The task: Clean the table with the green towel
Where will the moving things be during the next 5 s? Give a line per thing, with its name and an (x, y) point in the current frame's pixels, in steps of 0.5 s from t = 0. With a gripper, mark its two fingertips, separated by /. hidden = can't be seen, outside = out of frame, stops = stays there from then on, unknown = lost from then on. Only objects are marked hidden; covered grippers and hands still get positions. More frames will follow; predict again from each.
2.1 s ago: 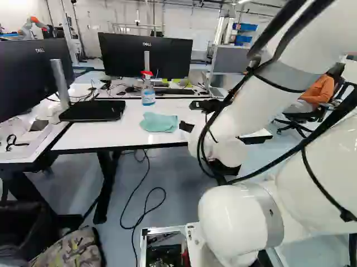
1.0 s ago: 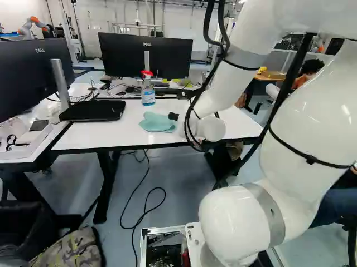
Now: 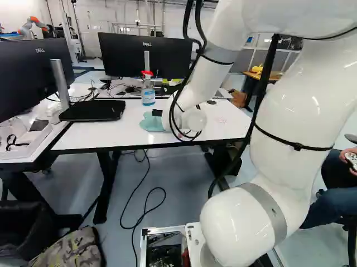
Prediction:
green towel: (159, 122) (159, 122) (159, 122) (159, 122) (159, 122) (159, 121) (160, 121) (162, 117) (168, 111) (175, 105) (181, 100)
robot's right gripper: (155, 111)/(177, 108) (149, 112)/(170, 109) (150, 118)/(171, 114) (152, 119)/(173, 116) (153, 121)/(173, 118) (154, 121)/(171, 118) (161, 120)/(163, 120) (163, 116)/(165, 115) (168, 107)/(170, 107) (175, 100)/(176, 100) (180, 97)/(182, 97)

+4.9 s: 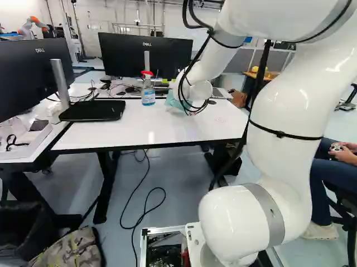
robot's right gripper: (179, 97)/(181, 97) (183, 95)/(185, 95) (182, 96)/(184, 96) (182, 99)/(183, 99) (181, 102)/(183, 102) (181, 104)/(183, 104) (181, 106)/(183, 106) (181, 106)/(183, 106) (180, 104)/(181, 104) (185, 105)/(187, 105) (183, 107)/(184, 107)

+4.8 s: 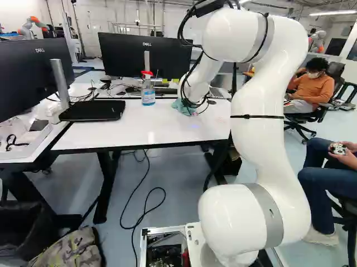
green towel: (185, 106) (180, 105) (176, 104) (180, 103) (183, 104) (179, 105) (176, 104) (175, 104) (176, 103) (177, 104) (178, 106)
robot's right gripper: (185, 106)/(187, 106) (179, 106)/(180, 106) (176, 104)/(178, 104) (180, 103)/(181, 103) (184, 104)/(186, 104) (179, 105)/(181, 105) (176, 104)/(177, 104) (176, 101)/(177, 101) (177, 102)/(178, 102) (178, 103)/(179, 103) (178, 105)/(180, 105)

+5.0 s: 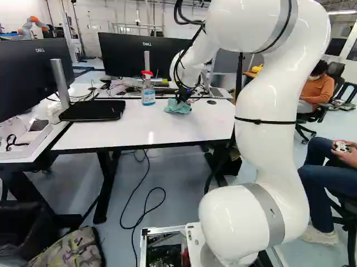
green towel: (178, 106) (180, 110) (184, 109) (192, 106) (199, 103) (205, 107) (211, 110) (215, 112) (216, 112) stops
robot's right gripper: (178, 105)/(180, 105) (180, 107)/(182, 107) (184, 106)/(186, 106) (191, 102)/(193, 102) (199, 100)/(201, 101) (205, 103)/(207, 103) (211, 107)/(213, 107) (218, 110)/(219, 110) (218, 111)/(219, 111) (217, 113)/(219, 114) (217, 114)/(219, 115)

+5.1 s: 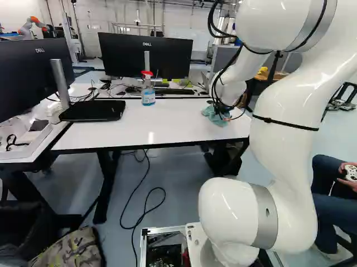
green towel: (216, 115) (216, 115) (221, 116) (224, 119) (220, 121) (214, 118) (213, 116) (219, 117) (221, 120) (218, 121) (214, 118)
robot's right gripper: (217, 114)/(219, 115) (216, 114)/(218, 115) (222, 115)/(224, 116) (225, 119)/(227, 120) (220, 121)/(221, 121) (213, 118)/(215, 118) (213, 115)/(215, 115) (220, 116)/(222, 117) (224, 120)/(225, 120) (217, 121)/(219, 121) (212, 118)/(214, 118)

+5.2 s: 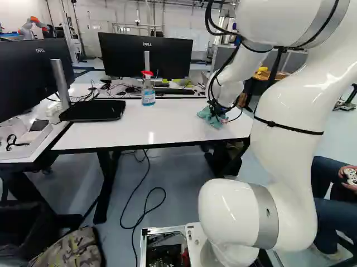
green towel: (213, 117) (214, 116) (215, 115) (216, 115) (217, 115) (218, 116) (218, 116) (217, 116) (209, 113) (200, 110) (194, 108)
robot's right gripper: (213, 116)/(215, 117) (215, 116)/(217, 116) (216, 114)/(218, 114) (217, 112)/(219, 113) (218, 112)/(220, 112) (219, 113)/(221, 113) (218, 113)/(220, 113) (218, 111)/(220, 112) (210, 108)/(212, 108) (201, 106)/(203, 106) (192, 104)/(194, 104)

